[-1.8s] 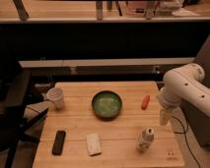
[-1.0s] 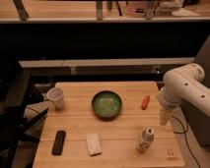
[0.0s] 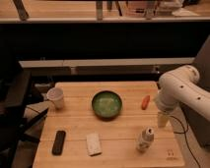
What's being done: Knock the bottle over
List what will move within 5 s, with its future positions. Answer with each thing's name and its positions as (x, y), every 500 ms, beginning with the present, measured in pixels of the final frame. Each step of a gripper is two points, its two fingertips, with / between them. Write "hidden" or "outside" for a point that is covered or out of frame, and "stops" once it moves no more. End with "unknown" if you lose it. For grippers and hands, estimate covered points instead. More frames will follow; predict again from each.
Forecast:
robot's right gripper: (160, 124)/(154, 100) (160, 125)/(153, 101) (159, 126)/(152, 102) (159, 127)/(151, 103) (158, 128)/(150, 104) (157, 129)/(149, 105) (157, 130)/(149, 106) (156, 131)/(148, 107) (156, 132)/(148, 108) stops

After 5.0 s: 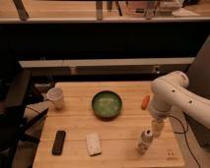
small white bottle: (145, 142) (145, 142) (145, 143) (145, 143) (144, 144) (144, 144) (144, 143) (140, 139) (136, 138) (130, 138) (125, 139)
robot's right gripper: (155, 133)/(147, 109) (155, 134)/(147, 110) (155, 135)/(147, 111) (155, 136)/(147, 112) (155, 137)/(147, 113) (154, 138)/(146, 114) (153, 138)/(146, 115) (152, 135)/(146, 119) (150, 132)/(147, 124) (142, 130)/(141, 128) (131, 130)/(131, 129)

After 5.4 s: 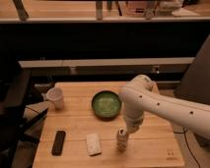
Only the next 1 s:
small white bottle: (122, 140) (116, 142) hidden
robot's right gripper: (130, 130)/(130, 129) (120, 132)/(120, 130) (118, 132)/(117, 130)

